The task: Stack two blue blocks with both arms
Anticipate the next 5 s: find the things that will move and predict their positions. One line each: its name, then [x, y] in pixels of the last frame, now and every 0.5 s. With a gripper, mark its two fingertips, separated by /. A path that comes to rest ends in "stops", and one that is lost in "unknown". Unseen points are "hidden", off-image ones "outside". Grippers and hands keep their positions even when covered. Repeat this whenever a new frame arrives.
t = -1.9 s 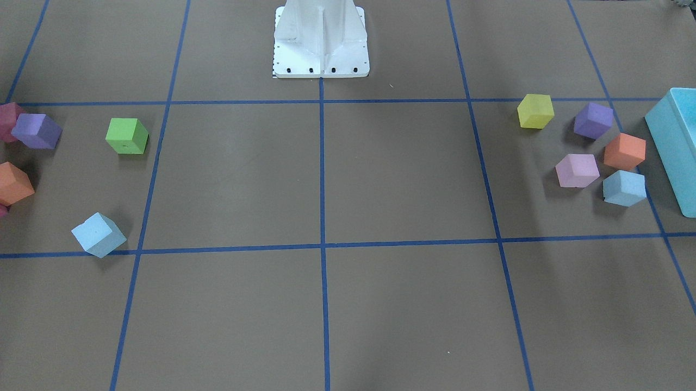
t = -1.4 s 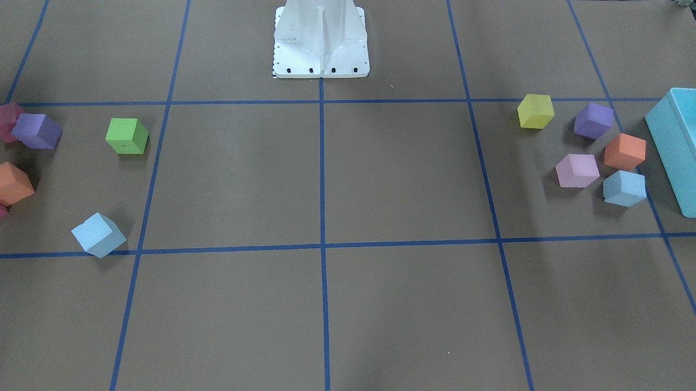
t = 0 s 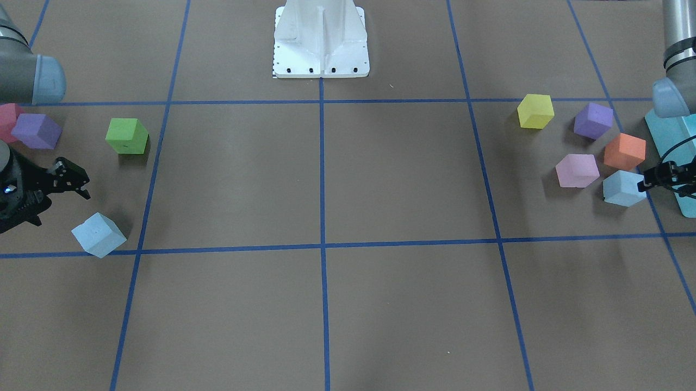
light blue block: [99, 235] [99, 235] [99, 235] [99, 235] [101, 235] [112, 238] [122, 241] [149, 237] [185, 229] [245, 214] [289, 205]
robot's left gripper: [682, 194]/[644, 188] [671, 196]/[633, 190] [668, 196]/[631, 190] [668, 196]/[631, 191] [668, 196]/[631, 191] [668, 198]/[630, 191] [666, 199]/[627, 192] [651, 197]/[614, 190] [643, 195]/[610, 189] [635, 193]/[612, 189] [628, 201]/[606, 197]
robot's right gripper: [87, 197]/[42, 221] [104, 208]/[62, 232] [104, 217]/[63, 242] [112, 216]/[72, 239] [118, 216]/[82, 237] [124, 221]/[99, 237] [132, 229]/[106, 244] [155, 222]/[126, 235] [200, 215]/[170, 225] [262, 200]/[233, 207] [317, 192]/[289, 194]

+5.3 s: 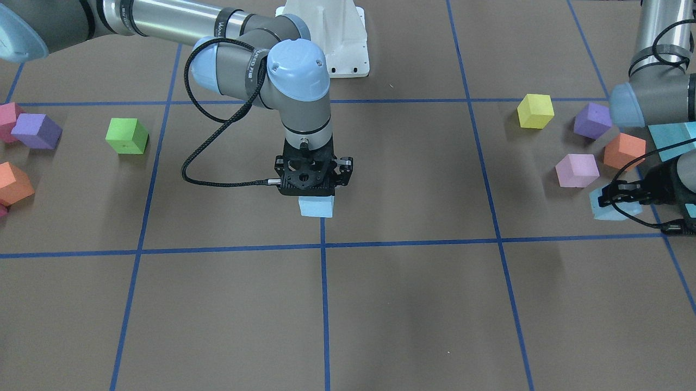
light blue block: [614, 202] [573, 199] [531, 196] [480, 191] [412, 196] [356, 202] [329, 198] [324, 194] stops
robot's left gripper: [628, 204]/[604, 202] [598, 197]/[573, 202] [539, 193]/[515, 202] [500, 188]/[476, 196] [419, 189]/[394, 193] [365, 203]/[339, 203] [345, 196]/[321, 195] [339, 193]/[314, 192] [339, 192]/[305, 190] [347, 192]/[305, 190] [456, 201]/[412, 196]
robot's right gripper: [331, 192]/[305, 192] [334, 193]/[310, 193] [334, 193]/[308, 194] [338, 196]/[298, 198] [310, 223]/[264, 227] [239, 254]/[190, 260] [207, 261]/[158, 268] [203, 261]/[154, 268] [202, 261]/[153, 268] [159, 267]/[105, 277] [11, 255]/outside

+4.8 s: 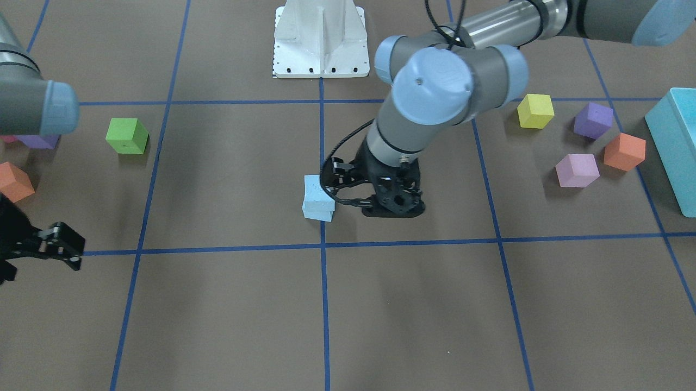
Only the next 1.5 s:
robot's left gripper: [381, 193]/[336, 191] [580, 210]/[535, 201] outside/[688, 175] outside/[694, 151]
robot's right gripper: [78, 266]/[18, 276] outside outside outside

